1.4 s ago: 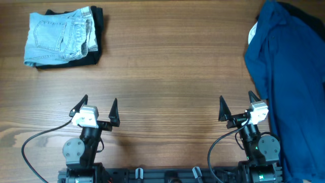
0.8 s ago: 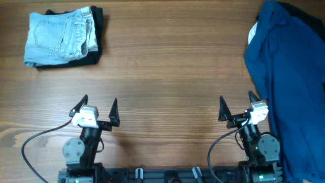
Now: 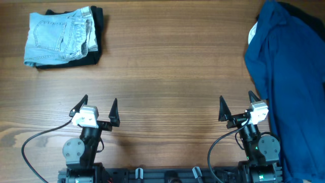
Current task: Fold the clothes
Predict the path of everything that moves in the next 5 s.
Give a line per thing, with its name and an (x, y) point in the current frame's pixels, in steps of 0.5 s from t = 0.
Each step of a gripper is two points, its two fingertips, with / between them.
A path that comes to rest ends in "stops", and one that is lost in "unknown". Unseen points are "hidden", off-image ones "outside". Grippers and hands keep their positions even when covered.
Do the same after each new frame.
blue polo shirt: (294, 84) (294, 84) (294, 84) (294, 84) (294, 84) (294, 84) (294, 84) (294, 84) (294, 84) (264, 88) (234, 93)
robot's left gripper: (87, 96)/(115, 99) (87, 95)/(115, 99) (87, 95)/(115, 99) (88, 94)/(115, 98) (85, 82)/(112, 85) (92, 55)/(116, 52) (106, 56)/(126, 53) (106, 56)/(126, 53) (105, 56)/(125, 53) (91, 55)/(112, 50) (77, 60)/(97, 51)
robot's right gripper: (222, 97)/(248, 92) (222, 97)/(248, 92) (223, 96)/(249, 92) (228, 90)/(256, 85) (225, 55)/(253, 52) (211, 27)/(237, 17) (244, 25)/(269, 22) (239, 53)/(256, 55) (252, 56)/(253, 56) (213, 32)/(213, 32) (141, 58)/(141, 57)

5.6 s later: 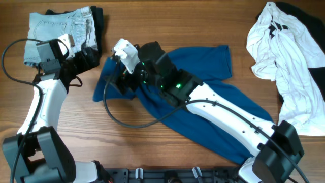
blue polo shirt: (199, 100) (199, 101) (199, 101) (199, 101) (199, 84) (202, 67) (204, 64) (204, 64) (204, 64) (200, 62) (191, 62)
robot's left gripper: (77, 62)/(98, 53) (80, 66)/(102, 59) (96, 70)/(118, 67) (95, 70)/(118, 67) (95, 66)/(118, 63) (95, 66)/(118, 63) (99, 87)/(121, 83) (108, 86)/(127, 86) (117, 77)/(117, 77) (100, 57)/(100, 57) (79, 53)/(80, 52)
robot's right gripper: (105, 78)/(122, 55) (211, 50)/(237, 49) (214, 77)/(237, 78) (218, 75)/(220, 75) (215, 5)/(215, 5) outside (210, 17)/(236, 16) (216, 46)/(240, 48) (224, 59)/(239, 62) (226, 92)/(243, 97) (210, 120)/(225, 125)

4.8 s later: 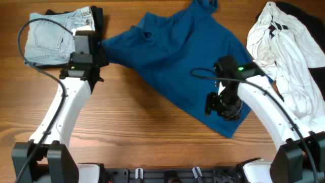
blue polo shirt: (194, 61) (188, 63) (181, 64) (177, 67) (176, 71) (174, 75) (174, 77) (174, 77) (174, 77) (174, 77) (170, 81)
robot's left gripper: (92, 51)/(92, 51) (77, 53)/(78, 53) (79, 58)/(79, 58) (76, 59)/(76, 59) (62, 50)/(62, 50) (79, 68)/(79, 68) (98, 68)/(98, 68) (98, 68)/(99, 67) (98, 67)/(99, 67) (98, 68)/(99, 67) (86, 45)/(86, 45)
robot's right gripper: (208, 115)/(224, 120) (209, 128)/(224, 135) (201, 139)/(211, 143) (215, 103)/(215, 103) (246, 88)/(247, 88) (244, 94)/(244, 95) (223, 72)/(234, 76) (232, 83)/(243, 86) (231, 86)/(239, 88) (236, 82)/(236, 82) (270, 49)/(270, 49)

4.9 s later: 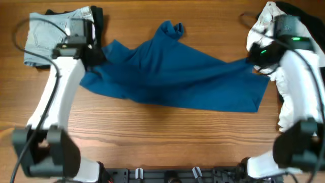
blue polo shirt: (174, 77) (153, 94) (146, 105) (182, 94) (179, 73) (178, 61) (170, 60) (164, 73) (176, 94) (183, 88) (189, 84)
robot's left gripper: (93, 59)/(93, 59) (52, 24)/(52, 24) outside (43, 9)/(43, 9) outside (108, 1)/(108, 1) outside outside outside (116, 13)/(116, 13) (109, 25)/(109, 25)
robot's right gripper: (253, 59)/(253, 59) (317, 46)/(317, 46) outside outside outside (265, 8)/(266, 8) outside outside outside (299, 33)/(299, 33) (288, 55)/(288, 55)

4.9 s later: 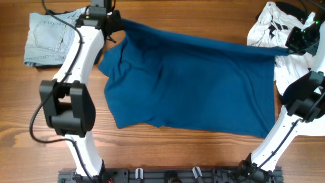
robot's left gripper: (112, 21)/(112, 21) (108, 41)/(108, 41) (97, 48)/(122, 43) (76, 57)/(106, 46) (105, 109)/(128, 94) (126, 130)/(137, 123) (128, 124)/(128, 124) (125, 106)/(125, 106) (120, 85)/(131, 79) (115, 97)/(133, 90) (119, 104)/(130, 97)
robot's right gripper: (289, 52)/(289, 52) (287, 57)/(288, 57) (281, 50)/(297, 58) (321, 37)/outside (281, 93)/(294, 109) (273, 93)/(287, 106) (274, 90)/(289, 104) (274, 89)/(289, 102) (274, 89)/(289, 102) (273, 87)/(289, 100) (271, 87)/(286, 100)

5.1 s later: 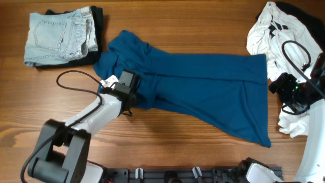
blue polo shirt: (189, 84) (189, 84) (189, 84) (189, 84) (190, 83) (190, 83) (190, 83) (189, 82) (185, 81) (182, 79) (181, 76)
robot's left gripper: (120, 105)/(130, 97) (124, 101)/(124, 101) (120, 94)/(120, 94) (112, 75)/(112, 75) (108, 75)/(108, 75) (108, 75)/(108, 75) (108, 75)/(108, 75) (108, 75)/(108, 75) (105, 82)/(105, 82) (116, 77)/(116, 77) (122, 62)/(122, 62)
robot's right gripper: (271, 87)/(286, 100) (271, 87)/(286, 100) (271, 87)/(286, 100) (263, 104)/(278, 121) (248, 128)/(256, 143) (247, 132)/(255, 150) (245, 130)/(253, 147) (251, 127)/(251, 127) (269, 114)/(269, 115) (272, 100)/(273, 100) (260, 84)/(261, 84)

